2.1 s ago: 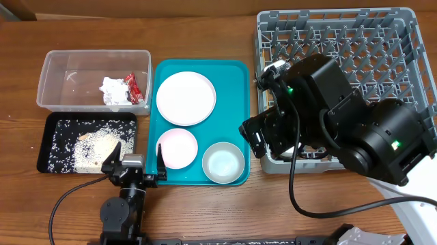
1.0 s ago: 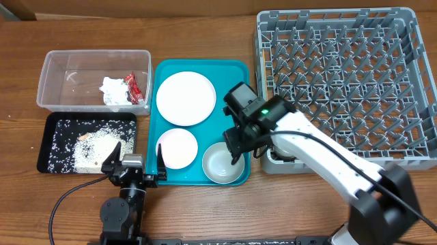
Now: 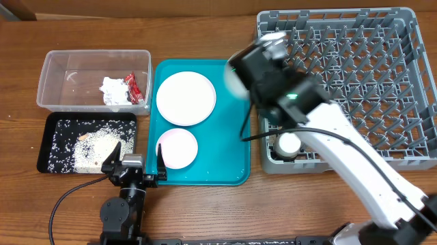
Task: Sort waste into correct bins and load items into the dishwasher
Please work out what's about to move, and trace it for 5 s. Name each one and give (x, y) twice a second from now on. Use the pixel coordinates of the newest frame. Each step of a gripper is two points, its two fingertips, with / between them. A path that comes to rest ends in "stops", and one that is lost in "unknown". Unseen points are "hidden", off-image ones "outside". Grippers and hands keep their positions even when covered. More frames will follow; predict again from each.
grey bowl: (240, 75) (322, 53) (308, 75) (290, 82) (282, 93) (281, 99) stops
small pink bowl: (177, 148) (177, 148) (177, 148) (177, 148) (177, 148) (177, 148) (177, 148) (189, 141) (246, 99) (342, 57) (338, 72)
robot's right gripper: (279, 73)/(279, 73) (335, 66)/(335, 66) (317, 84)/(317, 84) (300, 98)/(300, 98) (278, 117)/(294, 117) (223, 109)/(247, 109) (194, 142)/(207, 142) (204, 150)/(204, 150) (278, 85)/(278, 85) (367, 73)/(367, 73) (346, 83)/(346, 83)

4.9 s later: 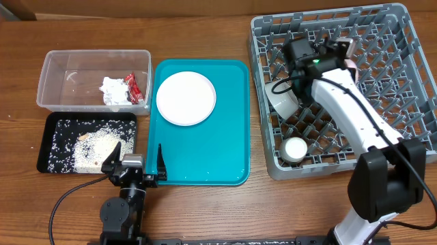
small pink bowl: (343, 71) (327, 76) (320, 85) (315, 91) (318, 70) (317, 71) (316, 76) (308, 84) (300, 92) (298, 97) (298, 98)
small white cup: (293, 150) (292, 149) (289, 147) (286, 144) stops
robot's right gripper: (352, 81)/(352, 81) (335, 88)/(335, 88) (324, 106)/(332, 106) (327, 98)/(327, 98) (331, 77)/(331, 77) (330, 89)/(330, 89) (333, 80)/(333, 80) (328, 87)/(328, 87) (308, 104)/(321, 105) (246, 98)/(270, 99) (205, 103)/(222, 104)

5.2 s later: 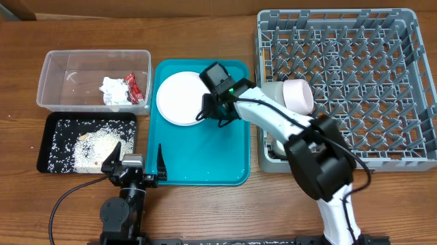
pale pink plate: (186, 98) (241, 76) (310, 48) (354, 64) (348, 75) (339, 83) stops
robot's right gripper: (207, 110)/(220, 112) (227, 112)/(227, 112) (341, 62)/(341, 62) (377, 74)/(377, 74) (349, 80)/(373, 80) (264, 75)/(307, 72) (223, 108)/(258, 97) (298, 113)/(341, 89) (306, 135)/(346, 122) (300, 145)/(336, 133) (298, 146)/(334, 134)

